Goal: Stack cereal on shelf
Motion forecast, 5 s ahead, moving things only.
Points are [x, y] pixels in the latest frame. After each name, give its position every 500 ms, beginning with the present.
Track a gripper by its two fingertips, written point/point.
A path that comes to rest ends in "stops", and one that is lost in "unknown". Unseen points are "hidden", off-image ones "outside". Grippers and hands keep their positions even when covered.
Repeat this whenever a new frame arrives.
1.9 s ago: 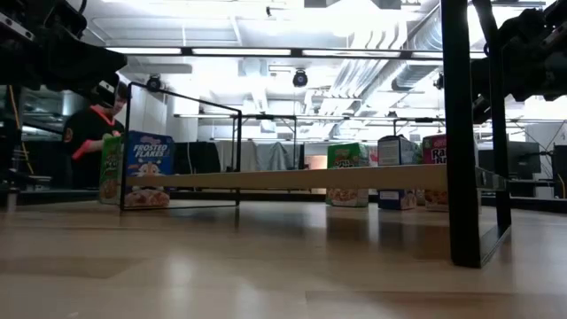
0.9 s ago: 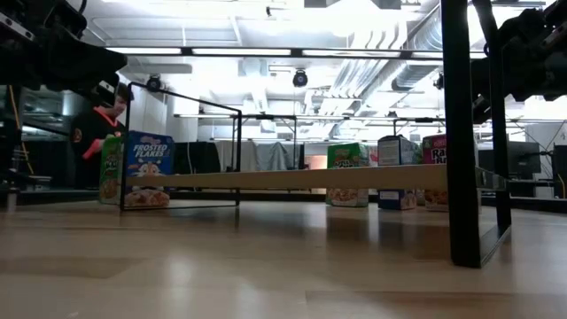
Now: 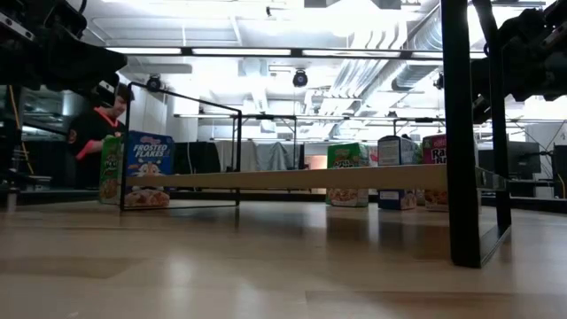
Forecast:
robot's left gripper: [126, 62]/[126, 62] [126, 61]/[126, 61] [126, 62]/[126, 62] [126, 62]/[126, 62] [126, 62]/[126, 62] [126, 62]/[126, 62] [126, 61]/[126, 61] outside [165, 27]/[170, 24] [127, 76]/[127, 80] [130, 109]/[110, 111]

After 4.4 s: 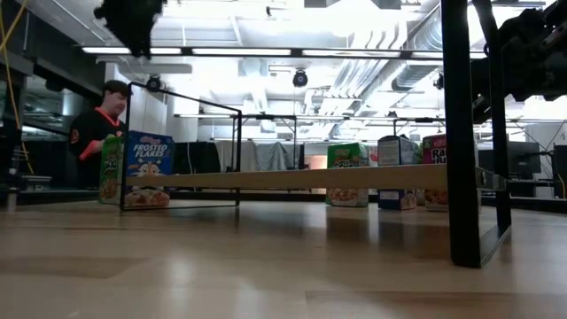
green Apple Jacks cereal box: [119, 170] [119, 170] [119, 170] [119, 170] [119, 170] [123, 162] [137, 139] [164, 103] [192, 66] [177, 97] [162, 123]
robot's left gripper: [136, 61]/[146, 64] [124, 103]/[107, 104] [137, 131]/[114, 135] [136, 142]/[113, 146] [132, 152]/[108, 154] [128, 153]/[112, 154] [143, 102]/[134, 105] [209, 19]/[204, 23] [183, 60]/[169, 58] [173, 91]/[157, 89] [161, 113]/[144, 113]

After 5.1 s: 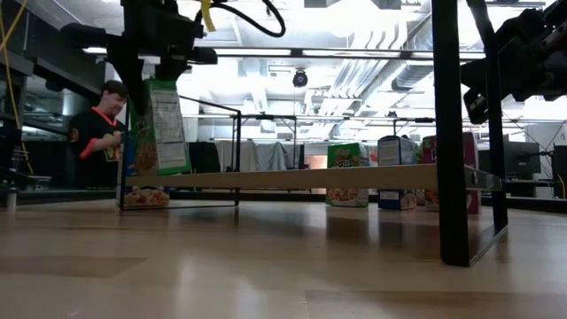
green Apple Jacks cereal box: [159, 128] [159, 128] [159, 128] [164, 129] [174, 131] stops
robot's left gripper: [161, 115]/[145, 115] [163, 115]/[143, 116] [171, 116]/[141, 117] [176, 112]/[147, 114] [189, 93]/[162, 96] [174, 90]/[146, 91] [198, 53]/[177, 58] [229, 10]/[230, 5] outside outside outside
robot's right gripper: [450, 75]/[450, 75] [450, 75]/[450, 75] [450, 74]/[450, 75] [450, 74]/[450, 75] [450, 74]/[450, 75] [450, 75]/[450, 75] [450, 75]/[450, 75] [450, 75]/[450, 75] [450, 75]/[450, 75] outside [363, 57]/[369, 63]

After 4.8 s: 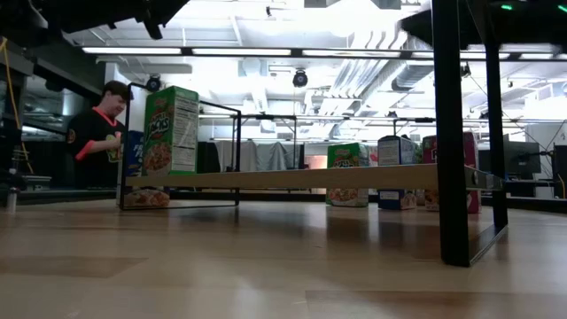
green Apple Jacks cereal box: [347, 175] [347, 175] [347, 175] [347, 174] [347, 172] [322, 138] [273, 100] [252, 116] [249, 121] [251, 123] [252, 124]
robot's left gripper: outside outside outside [199, 2]/outside stops
robot's right gripper: [392, 25]/[392, 28] [345, 98]/[361, 103] [336, 139]/[352, 138] [338, 156]/[353, 151] [339, 161]/[351, 159] [319, 122]/[325, 125] [265, 69]/[276, 78] [249, 101]/[260, 108] [251, 102]/[261, 109] stops

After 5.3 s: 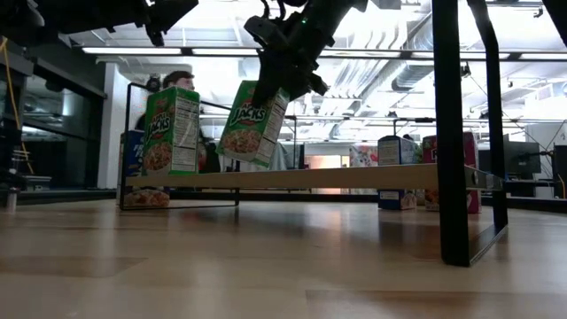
green Apple Jacks cereal box: [252, 124] [245, 120] [237, 116] [251, 133] stops
robot's right gripper: [254, 105]/[264, 111] [254, 105]/[264, 111] [236, 96]/[248, 104] [231, 97]/[248, 107] [237, 70]/[251, 77] [296, 111]/[297, 111] [291, 130]/[291, 130] [294, 137]/[294, 137] [296, 137]/[296, 137] [296, 138]/[296, 138] [283, 150]/[283, 150]

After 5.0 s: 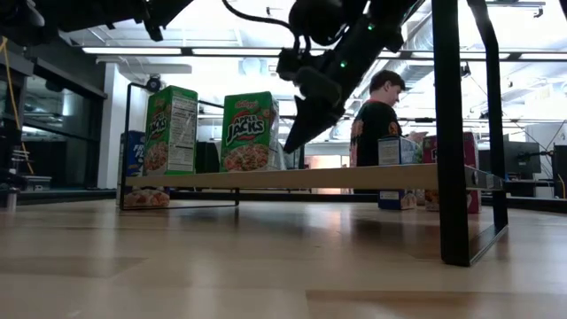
green Apple Jacks cereal box: [250, 134] [232, 135] [219, 134] [218, 134] [218, 134] [217, 134] stops
robot's right gripper: [283, 150]/[283, 150] [257, 151]/[257, 151] [239, 134]/[239, 134] [237, 132]/[237, 132] [236, 132]/[236, 132] [237, 133]/[237, 133] [232, 122]/[232, 122] [226, 112]/[226, 112] [226, 111]/[226, 111] [239, 111]/[239, 111] [323, 91]/[323, 91]

